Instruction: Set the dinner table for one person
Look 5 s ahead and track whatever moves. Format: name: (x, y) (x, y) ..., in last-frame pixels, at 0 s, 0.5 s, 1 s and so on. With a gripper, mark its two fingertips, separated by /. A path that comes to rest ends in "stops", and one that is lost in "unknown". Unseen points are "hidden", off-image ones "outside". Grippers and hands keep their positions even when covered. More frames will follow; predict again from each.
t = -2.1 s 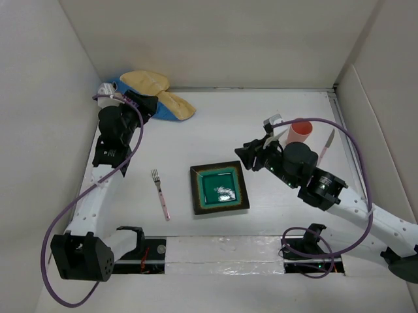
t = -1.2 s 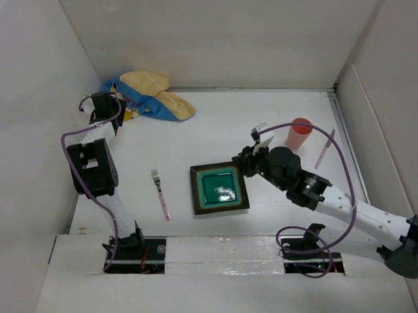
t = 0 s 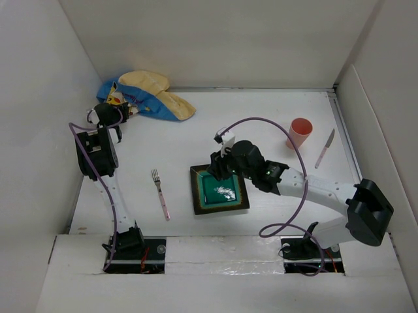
blue Pikachu placemat: (147, 96) (150, 96) (185, 116) (186, 119) stops
robot's left gripper: (127, 106)/(126, 103) (154, 100)/(154, 99) (212, 121)/(214, 119) (199, 140)/(206, 134) (145, 162)/(147, 155) (139, 151)/(142, 144) (141, 150)/(144, 144) (143, 146)/(147, 142) (142, 151)/(147, 146) (143, 151)/(144, 150) (134, 146)/(136, 145)
robot's right gripper: (206, 169)/(212, 165) (214, 148)/(214, 148) (235, 131)/(246, 130) (244, 141)/(244, 141) (239, 134)/(244, 136) (239, 134)/(244, 135) (240, 132)/(246, 133) (241, 133)/(247, 134) (243, 133)/(249, 133) (244, 133)/(250, 134) (243, 137)/(250, 138)

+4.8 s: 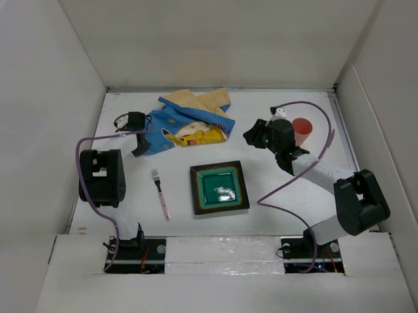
blue Pikachu placemat: (187, 121) (187, 121) (185, 124) (184, 126) (185, 126) (188, 125) (226, 119) (280, 134) (285, 139) (228, 102) (217, 126)
robot's left gripper: (141, 153)/(142, 152) (134, 141)/(136, 139) (134, 131)/(135, 129) (139, 131)/(141, 129) (141, 131)/(142, 130) (142, 131)/(143, 130) (127, 72)/(128, 70) (135, 57)/(137, 56) (192, 114)/(199, 110) (168, 104)/(179, 98) (166, 129)/(177, 122)
robot's right gripper: (244, 134)/(251, 135) (240, 139)/(249, 140) (227, 123)/(235, 125) (225, 130)/(232, 132) (224, 133)/(228, 134) (227, 133)/(227, 133) (264, 73)/(264, 73) (303, 68)/(303, 68) (280, 76)/(280, 76) (247, 14)/(247, 14) (258, 129)/(258, 129)

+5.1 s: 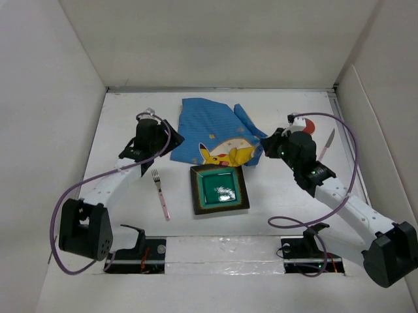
blue Pikachu placemat: (217, 134) (218, 134) (218, 134) (218, 134) (218, 134) (215, 125) (210, 111) (211, 86) (209, 77) (208, 103) (210, 121)
robot's left gripper: (172, 144)/(182, 137) (167, 159)/(176, 154) (166, 164)/(175, 159) (169, 158)/(173, 155) (171, 156)/(173, 156) (160, 87)/(161, 85) (121, 51)/(122, 50) (146, 53)/(147, 52) (137, 65)/(138, 64) (153, 137)/(154, 136) (155, 146)/(156, 145)
robot's right gripper: (261, 140)/(261, 140) (267, 138)/(267, 138) (265, 140)/(265, 140) (264, 142)/(264, 142) (264, 141)/(264, 141) (269, 116)/(269, 116) (294, 60)/(294, 60) (273, 52)/(273, 52) (271, 67)/(271, 67) (259, 140)/(259, 140) (263, 149)/(263, 149)

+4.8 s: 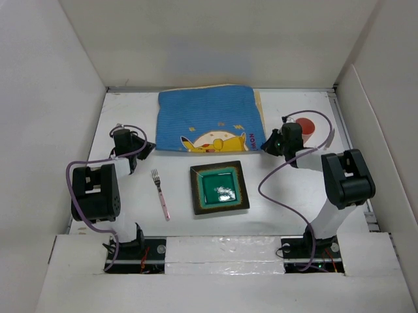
blue Pikachu placemat: (210, 119) (211, 124) (213, 128) stops
green square plate: (219, 187) (219, 187) (219, 187) (219, 187) (219, 187) (219, 187) (217, 192) (212, 167) (211, 131) (212, 123) (210, 127)
robot's left gripper: (154, 145)/(155, 144) (155, 151)/(156, 149) (154, 158)/(156, 156) (152, 127)/(154, 125) (156, 140)/(163, 138) (158, 143)/(166, 142) stops
robot's right gripper: (261, 146)/(261, 146) (263, 152)/(263, 152) (266, 150)/(266, 150) (261, 153)/(261, 153) (243, 194)/(256, 193) (237, 191)/(242, 192) (237, 197)/(237, 197) (228, 176)/(228, 176) (227, 140)/(227, 140) (229, 129)/(229, 129) (226, 131)/(226, 131)

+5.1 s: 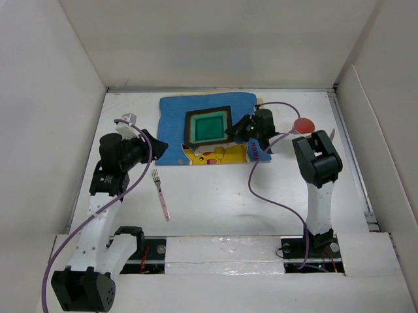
pink cup: (301, 133) (301, 133) (301, 133) (301, 133) (294, 128) (275, 114) (255, 100) (249, 97) stops
robot's left gripper: (159, 145)/(167, 144) (159, 145)/(167, 144) (159, 145)/(166, 144) (161, 144)/(164, 144) (162, 144)/(166, 144) (163, 145)/(167, 144) (163, 145)/(167, 144) (163, 145)/(167, 144) (163, 145)/(167, 144) (167, 143)/(169, 143) (167, 145)/(174, 146)
robot's right gripper: (225, 131)/(225, 131) (221, 133)/(222, 135) (229, 130)/(232, 131) (291, 107)/(301, 110) (293, 122)/(298, 124) (284, 105)/(284, 105) (243, 87)/(243, 87) (240, 93)/(240, 93) (238, 85)/(250, 84) (321, 109)/(321, 109) (325, 146)/(333, 155)

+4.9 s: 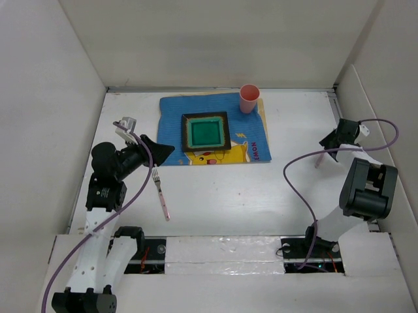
pink-handled knife: (325, 148) (325, 148) (319, 150) (306, 149) (257, 151) (239, 138) (236, 129) stops
robot's left gripper: (167, 145)/(173, 146) (170, 147)/(177, 149) (172, 148)/(178, 151) (171, 148)/(177, 150) (163, 147)/(171, 148) (160, 147)/(169, 147) (160, 148)/(169, 148) (152, 149)/(161, 147) (165, 157)/(167, 156) (155, 187)/(167, 182) (158, 199)/(169, 194)
robot's right gripper: (325, 145)/(334, 153) (322, 149)/(326, 153) (316, 156)/(316, 156) (304, 153)/(305, 154) (255, 162)/(256, 162) (240, 155)/(241, 155) (236, 138)/(237, 138) (235, 139)/(241, 140) (248, 139)/(248, 139) (252, 141)/(254, 141) (253, 140)/(254, 140)

